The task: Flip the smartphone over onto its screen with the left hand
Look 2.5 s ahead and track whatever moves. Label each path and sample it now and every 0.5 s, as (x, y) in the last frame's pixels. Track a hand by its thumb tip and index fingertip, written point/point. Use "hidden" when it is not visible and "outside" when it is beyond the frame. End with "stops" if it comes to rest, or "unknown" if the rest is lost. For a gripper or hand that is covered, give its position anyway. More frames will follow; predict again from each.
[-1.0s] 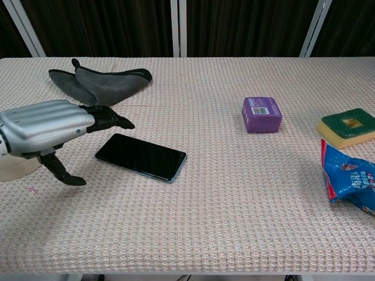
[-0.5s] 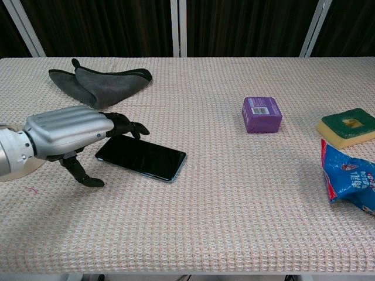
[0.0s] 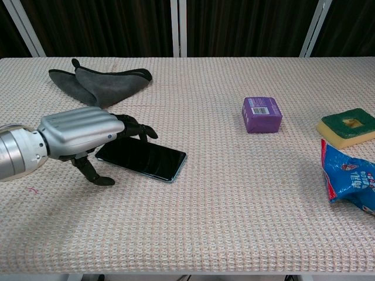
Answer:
teal smartphone: (141, 157) (142, 154) (145, 144) (150, 134) (154, 133) (155, 135)
five-fingered robot hand: (114, 183)/(157, 137) (126, 172)/(160, 141) (136, 148)/(157, 135) (145, 129)/(167, 115) (150, 125)/(182, 107) outside

